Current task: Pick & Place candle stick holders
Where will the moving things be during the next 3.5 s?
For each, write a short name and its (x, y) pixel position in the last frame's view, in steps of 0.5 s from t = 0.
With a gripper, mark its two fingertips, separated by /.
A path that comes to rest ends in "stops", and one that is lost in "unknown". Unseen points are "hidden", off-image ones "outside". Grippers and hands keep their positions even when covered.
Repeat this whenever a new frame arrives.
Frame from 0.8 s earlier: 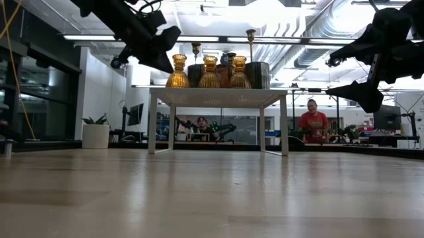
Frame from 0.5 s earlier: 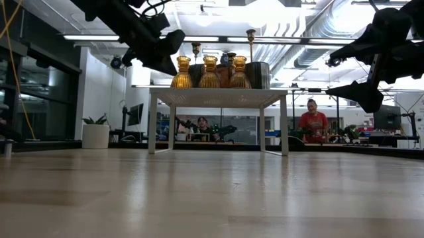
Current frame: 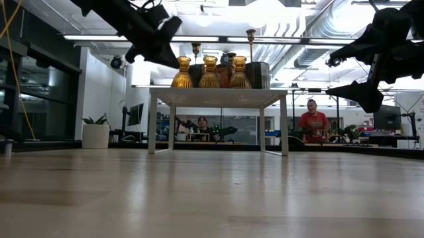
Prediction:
robot's left gripper: (179, 68)/(179, 68) (171, 65)/(171, 65) (135, 45)/(134, 45) (109, 46)/(109, 46) (108, 62)/(108, 62) stops

